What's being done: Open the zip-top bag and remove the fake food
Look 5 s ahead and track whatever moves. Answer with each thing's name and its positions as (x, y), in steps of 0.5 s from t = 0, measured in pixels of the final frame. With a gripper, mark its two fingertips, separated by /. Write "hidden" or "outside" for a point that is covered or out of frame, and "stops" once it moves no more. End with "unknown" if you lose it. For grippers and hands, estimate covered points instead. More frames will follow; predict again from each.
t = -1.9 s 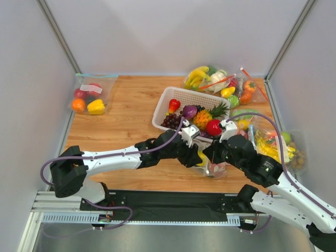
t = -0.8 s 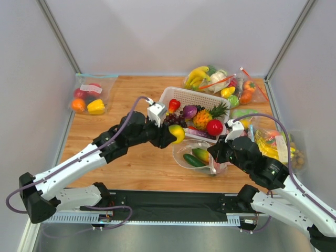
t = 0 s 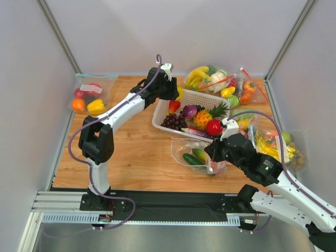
yellow lemon: (177, 93) (177, 105) (176, 109) stops
robot's left gripper: (170, 94)/(178, 95) (166, 97)/(179, 99) (165, 102)/(178, 107) (178, 135)/(188, 145) (186, 149)/(195, 158) (190, 153)/(197, 164) (194, 158)/(198, 169) (194, 157)/(197, 168) (196, 156)/(199, 167) (189, 161)/(192, 171) (189, 166)/(191, 173)
robot's right gripper: (205, 148)/(205, 148) (204, 148)/(204, 148) (204, 148)/(204, 148) (206, 147)/(206, 147) (204, 149)/(204, 149) (203, 151)/(203, 151) (204, 151)/(204, 151) (202, 152)/(202, 152) (202, 153)/(202, 153) (204, 155)/(204, 155) (205, 157)/(205, 157)

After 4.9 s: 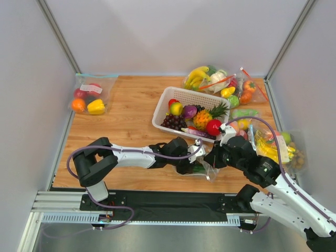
dark green cucumber: (194, 167) (193, 166) (193, 165) (189, 161) (186, 161) (177, 147) (172, 116) (173, 98) (172, 96) (168, 102) hidden
pink peach: hidden hidden (214, 163) (209, 164) (207, 164) stops
robot's left gripper: (189, 166)/(191, 172) (186, 171)/(188, 177) (186, 162)/(189, 169) (183, 157)/(187, 163) (172, 158)/(175, 165) (160, 152)/(164, 159) (156, 114)/(162, 119) (166, 96)/(172, 99) (162, 99)/(168, 100) (160, 102)/(170, 105) (159, 97)/(171, 102)

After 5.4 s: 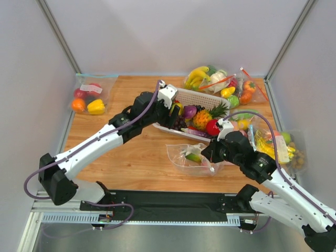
clear polka-dot zip-top bag: (195, 160) (200, 159) (205, 159) (209, 159) (212, 159) (214, 160) (211, 160) (210, 160) (208, 160) (206, 159) (205, 159)
pink peach: (206, 163) (207, 163) (209, 164) (213, 163) (215, 160) (216, 161) (212, 162) (204, 159) (196, 143) (187, 102) (197, 97)
green-orange mango: (194, 157) (197, 156) (201, 157) (205, 157) hidden hidden hidden hidden (205, 158) (203, 157) (202, 157)
robot's left gripper: (167, 108)/(179, 117) (179, 139)/(187, 152) (194, 153)/(201, 165) (206, 157)/(213, 169) (213, 158)/(221, 169) (214, 163)/(222, 174) (210, 163)/(217, 173) (203, 156)/(211, 166) (190, 145)/(198, 156) (178, 102)/(189, 109) (192, 95)/(202, 101)
robot's right gripper: (202, 152)/(202, 152) (205, 150)/(205, 150) (209, 150)/(209, 150) (216, 149)/(216, 149) (220, 150)/(220, 150) (221, 153)/(221, 153) (220, 153)/(220, 153) (219, 153)/(219, 153) (215, 153)/(215, 153) stops

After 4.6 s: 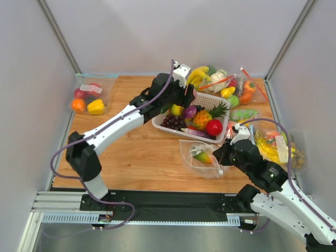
pink peach: (190, 94) (200, 99) (203, 101) stops
green-orange mango: (203, 157) (202, 157) (202, 157) (202, 157) (202, 157) (202, 157) hidden hidden (207, 157) (207, 157) (210, 156)
robot's left gripper: (183, 91)/(194, 97) (195, 95)/(205, 101) (197, 96)/(208, 103) (195, 94)/(207, 103) (192, 102)/(203, 116) (196, 148)/(203, 161) (203, 156)/(210, 168) (209, 159)/(214, 171) (205, 148)/(212, 158) (206, 152)/(213, 161) (207, 152)/(216, 163)

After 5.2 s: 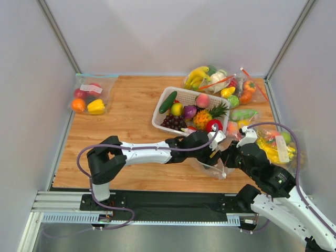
clear polka-dot zip-top bag: (211, 161) (214, 161) (218, 162) (217, 162) (217, 162) (215, 162) (206, 161) (195, 166) (191, 164) (190, 161) (188, 163)
green-orange mango: (211, 156) (213, 157) (216, 157) hidden hidden (214, 161) (207, 151) (202, 147) (205, 138) (209, 129) (203, 106)
robot's left gripper: (208, 150)/(217, 163) (210, 150)/(218, 164) (215, 150)/(219, 166) (214, 151)/(217, 167) (214, 161)/(215, 172) (209, 159)/(212, 170) (204, 150)/(209, 161) (201, 148)/(205, 159) (202, 135)/(207, 146) (210, 130)/(215, 139) (201, 110)/(209, 118)
robot's right gripper: (219, 153)/(219, 153) (220, 155)/(220, 155) (221, 158)/(222, 158) (228, 156)/(228, 156) (233, 154)/(234, 154) (232, 152)/(232, 152) (224, 152)/(225, 152) (219, 151)/(219, 151) (214, 150)/(214, 150) (209, 151)/(209, 151) (207, 156)/(207, 156)

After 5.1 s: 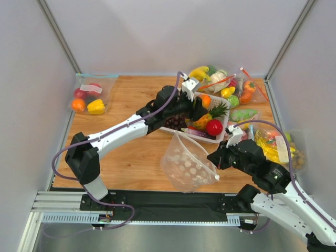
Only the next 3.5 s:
clear polka-dot zip-top bag: (188, 163) (186, 165) (184, 166) (181, 167) (180, 168) (179, 168) (181, 167) (182, 166)
green-orange mango: (201, 101) hidden hidden (185, 99) stops
robot's left gripper: (199, 104)/(207, 111) (183, 92)/(193, 97) (183, 93)/(191, 99) (180, 95)/(190, 103) (177, 89)/(188, 98) (156, 85)/(173, 94) (123, 97)/(143, 104) (85, 117)/(109, 119)
robot's right gripper: (207, 157)/(207, 157) (206, 159)/(206, 159) (203, 159)/(203, 159) (200, 158)/(200, 158) (200, 158)/(200, 158) (194, 157)/(207, 153) (209, 144)/(228, 143) (219, 126)/(240, 127)

